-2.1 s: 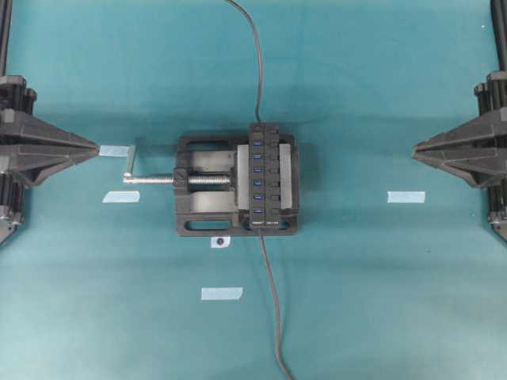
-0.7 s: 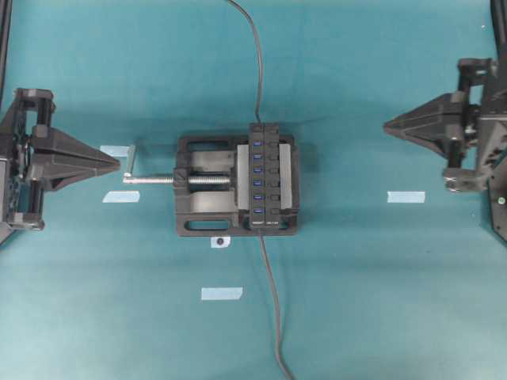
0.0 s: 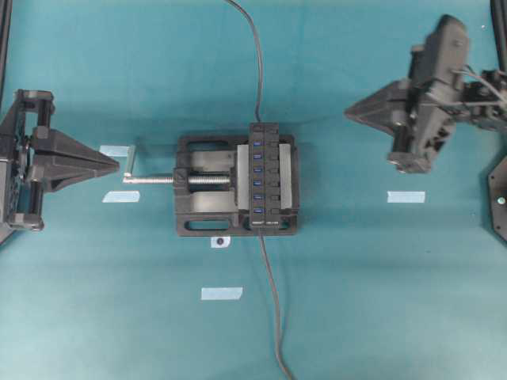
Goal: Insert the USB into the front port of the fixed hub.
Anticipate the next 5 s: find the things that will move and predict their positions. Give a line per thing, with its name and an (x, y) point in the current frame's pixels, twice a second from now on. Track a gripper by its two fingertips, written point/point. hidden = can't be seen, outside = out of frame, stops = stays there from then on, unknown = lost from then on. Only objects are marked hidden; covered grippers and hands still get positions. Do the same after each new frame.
black USB plug with cable: (257, 128) (257, 128) (257, 128) (257, 128) (257, 128) (257, 128) (257, 128) (257, 128) (257, 128) (257, 131) (259, 140)
robot's left gripper: (122, 167)/(122, 169) (122, 167)/(121, 169) (115, 164)/(114, 166) (114, 165)/(114, 167) (114, 165)/(114, 167) (114, 165)/(114, 167) (114, 165)/(114, 167) (113, 165)/(113, 167) (109, 165)/(109, 167) stops
robot's right gripper: (347, 111)/(347, 111) (312, 112)/(312, 112) (289, 115)/(289, 115) (273, 120)/(273, 120) (268, 125)/(269, 119) (259, 147)/(265, 105) (250, 146)/(255, 105) (250, 142)/(254, 111) (251, 129)/(252, 125) (251, 129)/(251, 125) (254, 133)/(255, 129)

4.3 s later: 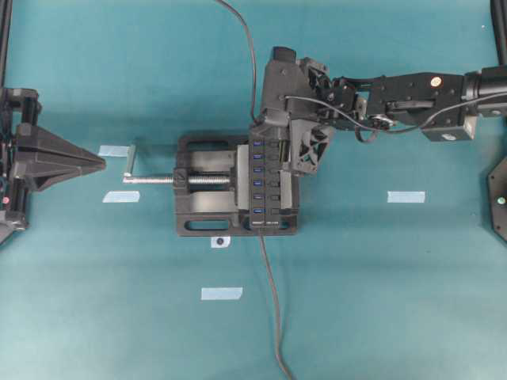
black USB plug with cable: (257, 128) (259, 136) (261, 145) (263, 155) (265, 169) (261, 177) (261, 185) (259, 196) (257, 207) stops
robot's right gripper: (251, 129)/(251, 125) (253, 133)/(253, 129) (254, 135)/(255, 131) (261, 153)/(261, 149) (260, 171)/(261, 167) (259, 177)/(259, 173) (256, 195)/(257, 191) (251, 205)/(252, 201) stops

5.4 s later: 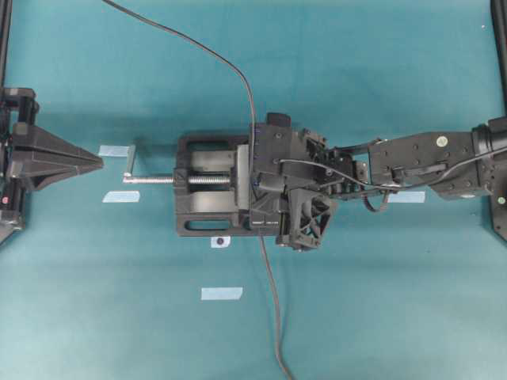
robot's right gripper: (252, 205)/(252, 201) (253, 205)/(254, 201) (254, 208)/(254, 204) (257, 210)/(258, 206) (258, 210)/(259, 207) (258, 211)/(258, 207) (254, 211)/(255, 206) (251, 225)/(254, 197) (251, 222)/(256, 186) (250, 222)/(256, 186) (263, 220)/(268, 182)

